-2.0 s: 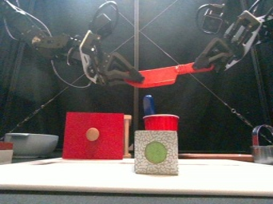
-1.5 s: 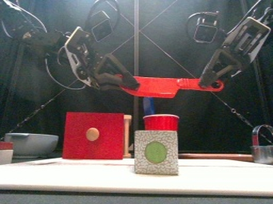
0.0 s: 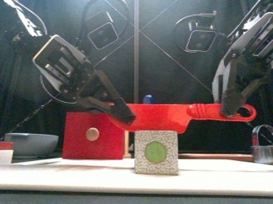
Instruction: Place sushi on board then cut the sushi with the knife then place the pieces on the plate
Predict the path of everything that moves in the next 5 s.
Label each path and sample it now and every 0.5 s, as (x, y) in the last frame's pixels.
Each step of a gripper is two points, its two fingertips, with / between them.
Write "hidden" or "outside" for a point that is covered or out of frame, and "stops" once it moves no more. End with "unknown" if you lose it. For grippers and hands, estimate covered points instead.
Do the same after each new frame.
red plastic knife: (174, 116) (173, 125) (171, 134) (170, 143) (166, 135) (169, 103) (173, 116) (177, 132) (177, 147) (172, 147) (171, 120)
robot's left gripper: (115, 125)/(110, 123) (113, 128)/(109, 127) (110, 139)/(105, 138) (109, 150)/(104, 150) (113, 140)/(109, 139) (113, 114)/(108, 112) (110, 126)/(104, 124) (108, 143)/(102, 142) (105, 159)/(98, 159) (107, 156)/(101, 157) (112, 128)/(107, 127)
robot's right gripper: (231, 108)/(225, 113) (230, 109)/(225, 113) (232, 122)/(226, 126) (224, 133)/(218, 136) (213, 125)/(208, 127) (227, 95)/(220, 98) (237, 107)/(228, 110) (242, 123)/(233, 126) (243, 134)/(234, 136) (234, 136)/(225, 137) (231, 108)/(222, 111)

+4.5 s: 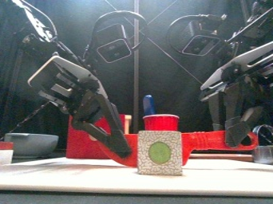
red plastic knife: (172, 147) (171, 120) (177, 110) (182, 110) (183, 113) (183, 116) (182, 118) (182, 136) (181, 139) (176, 96) (201, 86)
robot's left gripper: (107, 156)/(101, 157) (112, 128)/(107, 127) (106, 118)/(97, 115) (103, 125)/(94, 122) (104, 128)/(95, 126) (102, 125)/(92, 122) (101, 130)/(91, 129) (96, 153)/(86, 153) (93, 159)/(83, 161) (113, 105)/(107, 102) (128, 99)/(118, 89)
robot's right gripper: (234, 136)/(225, 137) (231, 108)/(222, 111) (249, 94)/(239, 98) (257, 98)/(246, 103) (259, 104)/(248, 109) (254, 99)/(243, 103) (255, 101)/(244, 106) (261, 119)/(249, 123) (262, 129)/(251, 132) (242, 78)/(233, 83) (249, 83)/(241, 87)

